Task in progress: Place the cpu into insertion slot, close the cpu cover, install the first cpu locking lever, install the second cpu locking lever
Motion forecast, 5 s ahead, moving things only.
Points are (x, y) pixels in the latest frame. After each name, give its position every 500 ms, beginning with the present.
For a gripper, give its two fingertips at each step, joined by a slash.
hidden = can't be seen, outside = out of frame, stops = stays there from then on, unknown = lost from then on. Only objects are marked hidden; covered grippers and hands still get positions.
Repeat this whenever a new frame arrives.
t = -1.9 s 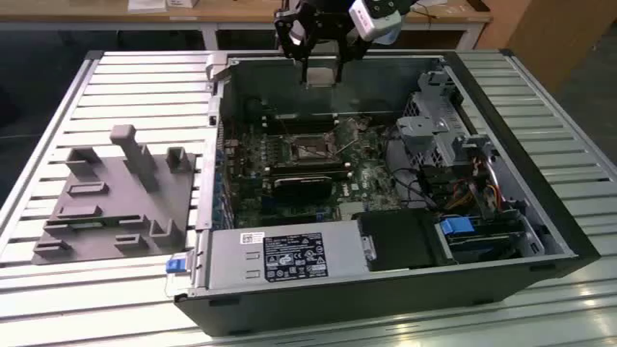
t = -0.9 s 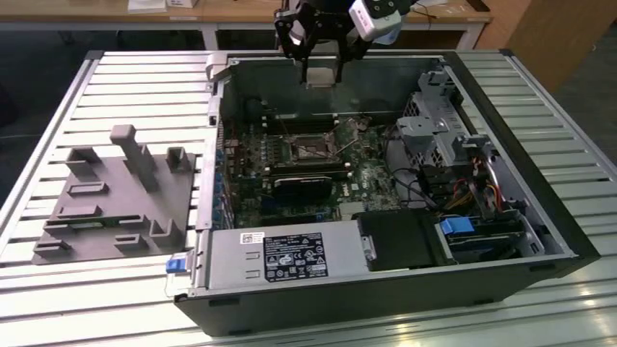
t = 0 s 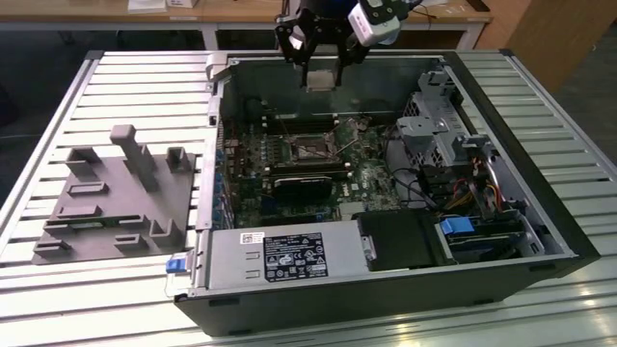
square silver CPU: (320, 81) (319, 86) (319, 90) (318, 93) (317, 97) (316, 100) (315, 103) (315, 105) (315, 107) stops
gripper: (333, 92)/(307, 92) (334, 95)/(307, 96) (332, 100)/(305, 100) (329, 104)/(303, 104) (328, 107)/(302, 108) (328, 110)/(302, 110) (328, 113)/(303, 111) (329, 115)/(304, 112) (329, 118)/(305, 113) stops

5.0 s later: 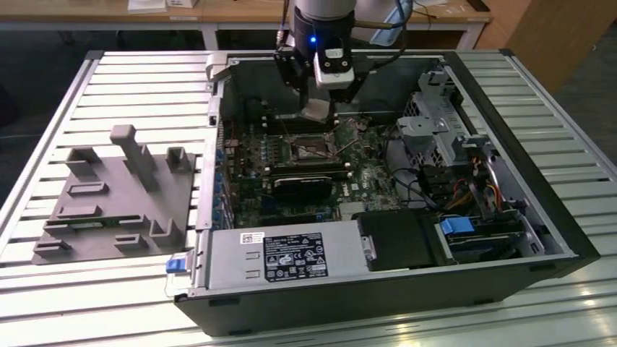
gripper: (330, 121)/(307, 114) (330, 123)/(308, 114) (330, 125)/(309, 114) (330, 126)/(310, 115) (330, 128)/(311, 115) (330, 130)/(313, 116) (329, 131)/(314, 117) (329, 133)/(315, 117) (328, 135)/(316, 118) stops

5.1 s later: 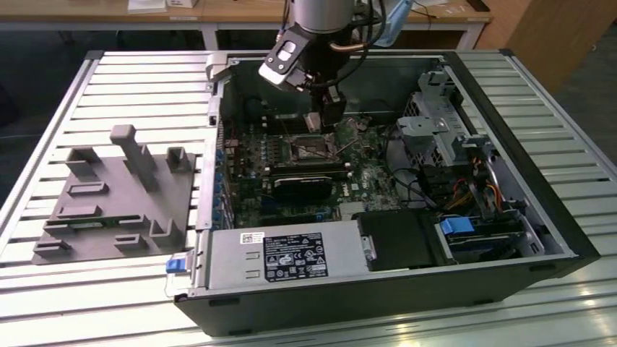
square silver CPU: (318, 121) (318, 122) (318, 123) (318, 126) (318, 128) (318, 132) (318, 135) (317, 138) stops
gripper: (326, 138)/(319, 120) (325, 140)/(320, 122) (324, 142)/(320, 124) (323, 144)/(320, 126) (322, 146)/(319, 128) (322, 149)/(318, 132) (321, 152)/(317, 135) stops

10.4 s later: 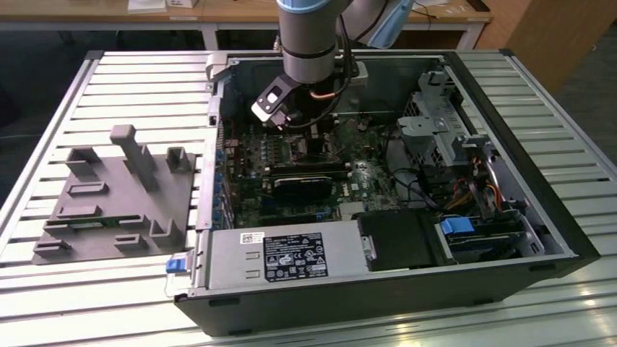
gripper: (313, 161)/(311, 144) (314, 162)/(311, 143) (314, 162)/(311, 142) (314, 160)/(311, 140) (314, 158)/(311, 138) (314, 157)/(311, 137) (314, 156)/(311, 139) (313, 153)/(312, 143) (313, 148)/(313, 147) stops

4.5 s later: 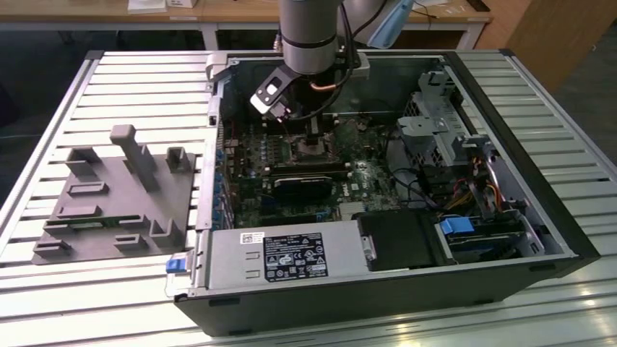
gripper: (313, 148)/(313, 147) (313, 147)/(313, 147) (313, 144)/(313, 144) (313, 141)/(313, 140) (314, 136)/(314, 136) (314, 132)/(314, 132) stops

